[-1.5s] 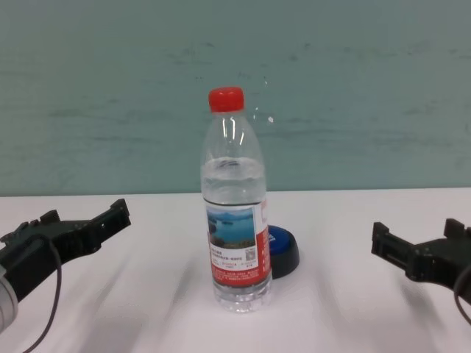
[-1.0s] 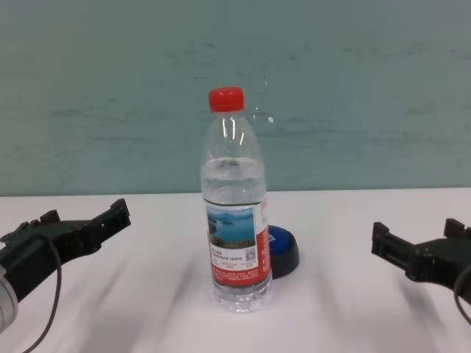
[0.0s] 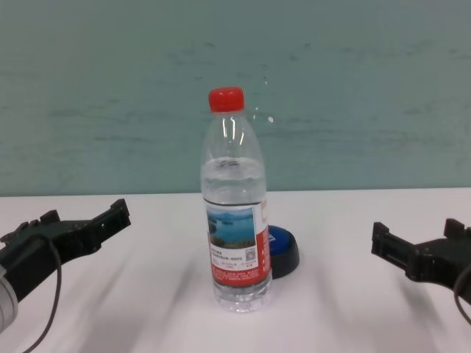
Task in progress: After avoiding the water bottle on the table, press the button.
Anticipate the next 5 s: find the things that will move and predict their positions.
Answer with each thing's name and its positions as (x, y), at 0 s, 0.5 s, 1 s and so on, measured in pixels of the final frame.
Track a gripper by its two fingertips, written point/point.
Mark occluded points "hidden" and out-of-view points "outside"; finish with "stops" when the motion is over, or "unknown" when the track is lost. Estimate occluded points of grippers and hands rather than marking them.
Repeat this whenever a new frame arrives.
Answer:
left gripper: (53, 221)/(122, 210) (45, 224)/(113, 214) (37, 227)/(105, 218) (39, 231)/(108, 228) (42, 236)/(112, 237) (54, 246)/(125, 251) (73, 255)/(144, 264) (87, 254)/(159, 264) (99, 246)/(171, 255) (111, 242)/(182, 251) (123, 238)/(194, 248)

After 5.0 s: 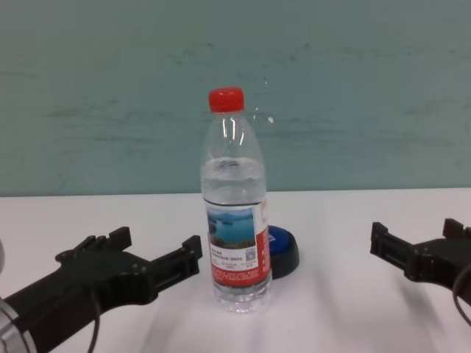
left gripper: (123, 238)/(194, 248) (131, 236)/(203, 245) (140, 235)/(211, 243) (141, 231)/(212, 239) (138, 232)/(210, 240) (131, 233)/(201, 241) (120, 232)/(191, 240) (103, 230)/(173, 236) (72, 226)/(143, 228) (43, 219)/(115, 216) (45, 215)/(115, 213)

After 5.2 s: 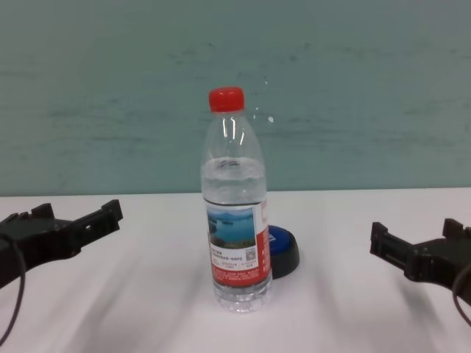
left gripper: (46, 213)/(115, 211) (64, 204)/(130, 202) (81, 194)/(145, 193) (96, 183)/(156, 182) (99, 174)/(157, 173) (105, 169)/(163, 170) (116, 165)/(173, 168) (124, 163)/(181, 167) (127, 163)/(183, 168) (130, 164)/(186, 170) (134, 165)/(190, 172)

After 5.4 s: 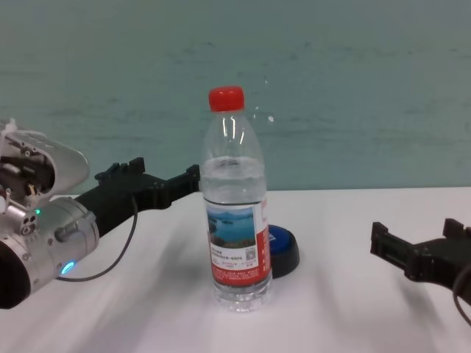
left gripper: (138, 165)/(194, 174) (144, 166)/(201, 174) (144, 165)/(200, 172) (134, 167)/(190, 173) (117, 165)/(172, 169) (84, 161)/(141, 161) (47, 158)/(107, 153) (21, 158)/(83, 150) (8, 166)/(71, 157) (4, 178)/(68, 168) (3, 189)/(70, 179)

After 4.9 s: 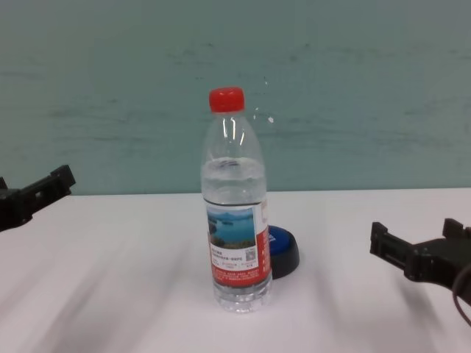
left gripper: (0, 187)/(66, 176) (17, 196)/(86, 188) (35, 205)/(105, 199) (43, 210)/(114, 207) stops
right gripper: (378, 234)/(451, 229) (378, 234)/(451, 229) (378, 234)/(451, 229) (378, 234)/(451, 229) (377, 232)/(450, 228) (375, 221)/(446, 218) (369, 213)/(436, 210) (353, 199)/(415, 194) (337, 191)/(395, 183) (322, 189)/(377, 180) (310, 190)/(364, 181)

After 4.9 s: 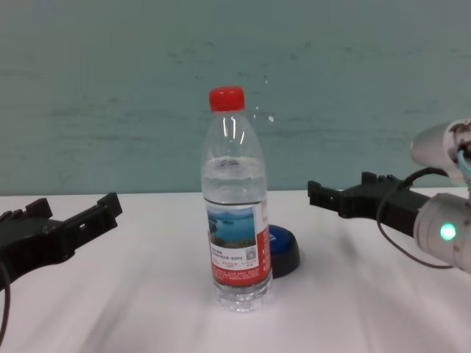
right gripper: (313, 190)/(367, 181) (299, 190)/(351, 180) (284, 195)/(334, 184) (276, 204)/(325, 193) (274, 215)/(322, 205) (272, 220)/(321, 211) (278, 208)/(327, 199) (297, 191)/(350, 181) (313, 188)/(369, 178) (322, 188)/(382, 176) (320, 196)/(385, 184)

